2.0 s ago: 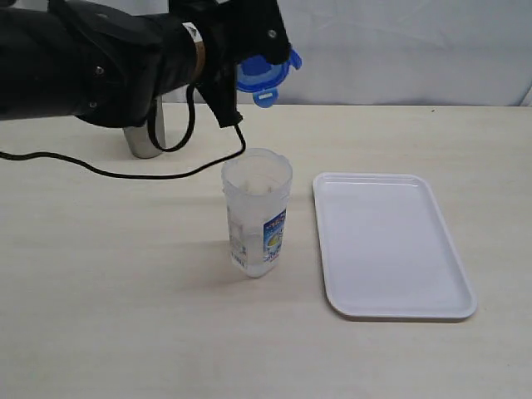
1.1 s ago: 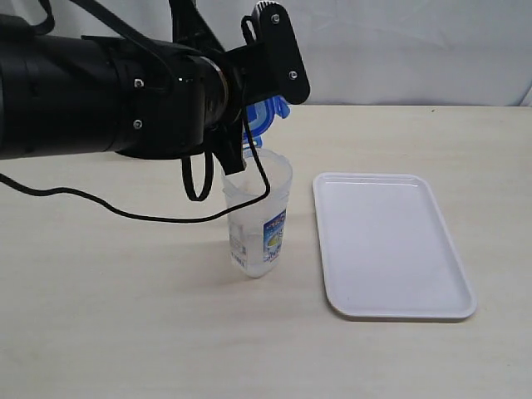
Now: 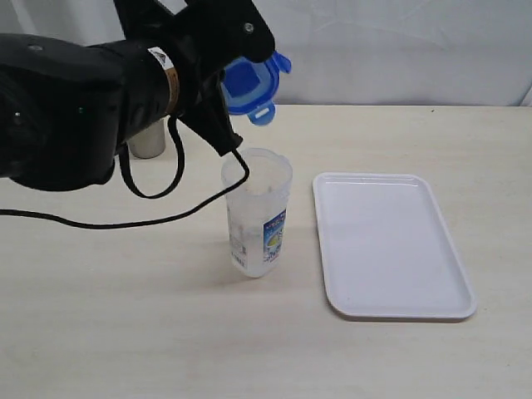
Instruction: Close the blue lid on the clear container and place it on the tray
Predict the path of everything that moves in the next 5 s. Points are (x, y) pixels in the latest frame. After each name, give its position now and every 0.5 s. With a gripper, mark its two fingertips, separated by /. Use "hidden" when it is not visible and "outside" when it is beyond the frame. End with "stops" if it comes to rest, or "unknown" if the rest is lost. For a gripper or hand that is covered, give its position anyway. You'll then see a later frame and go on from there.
blue lid: (245, 84) (235, 113) (229, 133) (245, 120) (250, 126) (255, 131) (259, 137) (268, 123) (268, 124) (271, 125) (270, 129)
robot's left gripper: (209, 49)/(211, 52) (152, 62)/(154, 64) (203, 114)/(205, 117) (218, 92)/(219, 94) (238, 97)/(239, 99) (244, 97)/(245, 100) (239, 115)/(239, 118) (245, 95)/(246, 98) (247, 96)/(248, 99) (252, 95)/(253, 98) (244, 101)/(245, 103)

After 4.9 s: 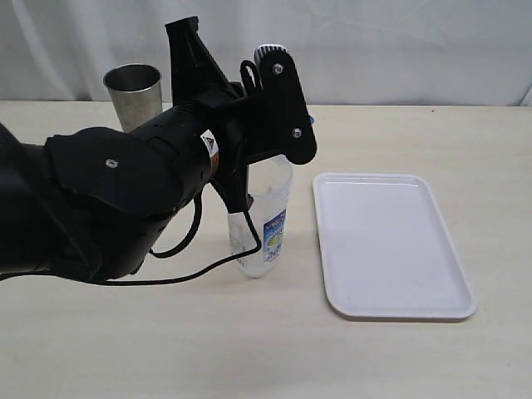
blue lid: (271, 127) (267, 138) (264, 147) (264, 147) (272, 138) (277, 138) (275, 140) (273, 136) (271, 134) (271, 138) (262, 148)
robot's left gripper: (245, 97)/(246, 100) (248, 111)/(249, 114) (242, 124)/(243, 126) (242, 124)/(243, 126) (248, 107)/(249, 110) (254, 118)/(255, 121) (268, 127)/(268, 129) (267, 126)/(267, 129) (256, 117)/(256, 120) (256, 122)/(256, 124) (250, 134)/(250, 137)

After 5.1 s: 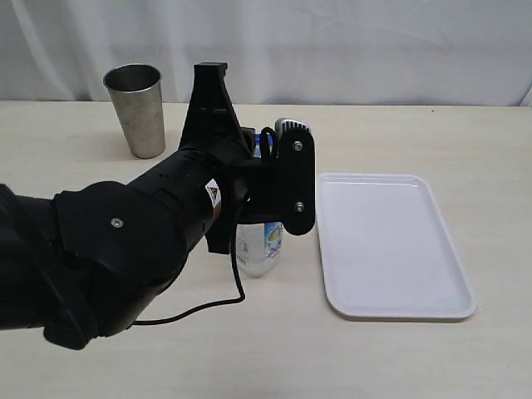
blue lid: (260, 150) (261, 156) (264, 158) (263, 159) (260, 161) (257, 162) (258, 164) (257, 164) (252, 163) (258, 167) (257, 168)
robot's left gripper: (249, 137)/(249, 140) (256, 154)/(256, 157) (250, 168)/(250, 171) (249, 180)/(249, 183) (253, 184)/(253, 187) (248, 186)/(248, 189) (252, 191)/(252, 194) (237, 182)/(237, 185) (241, 189)/(241, 192) (246, 192)/(246, 195) (245, 196)/(245, 198)

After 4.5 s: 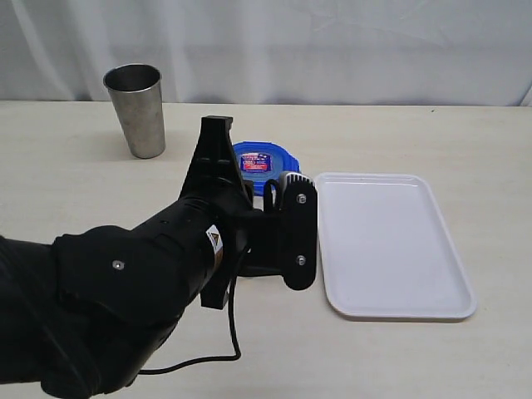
robot's left gripper: (246, 192)/(246, 195) (245, 196)/(245, 198) (244, 197)/(244, 199) (244, 197)/(244, 199) (245, 184)/(246, 215) (186, 172)/(195, 227) (142, 125)/(164, 164) (133, 108)/(133, 108) (133, 78)/(133, 78) (166, 137)/(166, 137) (188, 150)/(188, 150)

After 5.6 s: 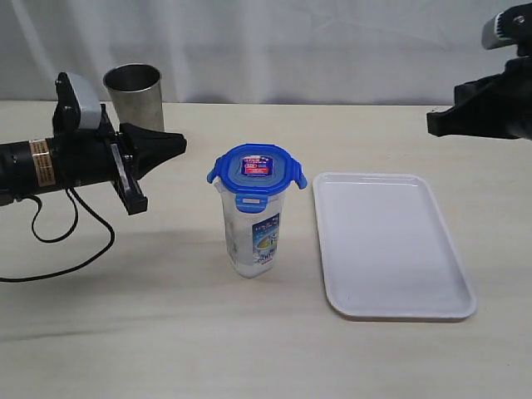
robot's left gripper: (186, 143)/(186, 143) (185, 140)/(185, 140) (199, 139)/(199, 139) (210, 147)/(210, 147) (210, 147)/(210, 147) (211, 147)/(211, 147) (212, 151)/(212, 151) stops
robot's right gripper: (453, 95)/(457, 94) (399, 90)/(402, 89) (342, 174)/(342, 171) (315, 194)/(315, 191) (294, 203)/(295, 200) (300, 190)/(302, 188) (300, 184)/(301, 182) (322, 164)/(324, 162) (286, 108)/(288, 106) (260, 137)/(262, 135) (257, 149)/(259, 147)

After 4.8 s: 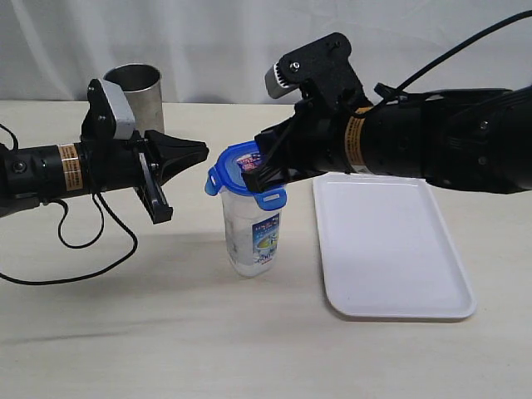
blue lid: (254, 170) (251, 172) (251, 172) (251, 172) (251, 172) (251, 172) (254, 171) (255, 171) (248, 169) (239, 165) (236, 169)
clear plastic container: (254, 215) (254, 215) (254, 215) (254, 215) (254, 215) (254, 215) (255, 215) (256, 214) (249, 211) (241, 206) (238, 211)
robot's left gripper: (208, 152)/(208, 152) (208, 151)/(208, 151) (207, 150)/(207, 150) (180, 143)/(180, 143) (186, 207)/(187, 209) (202, 192)/(233, 244) (228, 195)/(255, 245) (258, 198)/(280, 253) (257, 200)/(277, 241) (244, 194)/(261, 235) (245, 206)/(249, 251)
robot's right gripper: (259, 142)/(262, 140) (256, 151)/(258, 149) (258, 151)/(260, 149) (257, 151)/(260, 149) (257, 151)/(260, 149) (257, 151)/(260, 149) (257, 151)/(260, 149) (258, 151)/(260, 149) (258, 151)/(261, 149) (291, 122)/(307, 113) (333, 125)/(371, 109)

